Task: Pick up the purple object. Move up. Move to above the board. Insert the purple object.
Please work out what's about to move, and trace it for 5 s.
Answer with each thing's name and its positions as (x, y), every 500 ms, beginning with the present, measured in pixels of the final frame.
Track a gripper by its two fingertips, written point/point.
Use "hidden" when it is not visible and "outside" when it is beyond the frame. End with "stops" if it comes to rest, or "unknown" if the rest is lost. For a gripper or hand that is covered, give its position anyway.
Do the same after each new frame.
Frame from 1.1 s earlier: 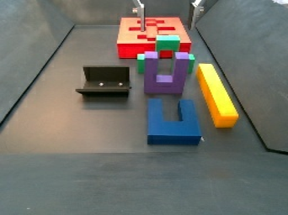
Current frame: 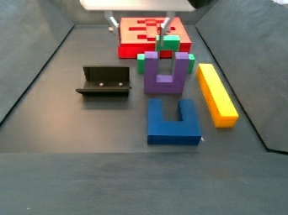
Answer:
purple U-shaped block: (166, 73) (166, 73) (166, 73) (166, 73) (164, 70) (161, 67) (160, 65) (164, 51) (169, 17) hidden hidden
gripper: (119, 43)/(158, 44) (122, 49)/(158, 49) (127, 56)/(162, 55) (130, 68)/(164, 66) (141, 67)/(156, 66) (139, 64)/(154, 64) (137, 62)/(152, 62) (139, 47)/(154, 47) outside outside outside

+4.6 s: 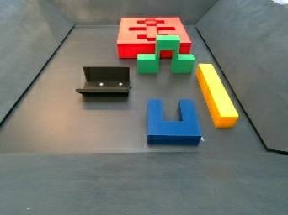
gripper: outside outside outside outside outside outside outside (135, 1)/(145, 2) (133, 1)/(143, 2) (135, 1)/(145, 2) (137, 4)/(147, 4)

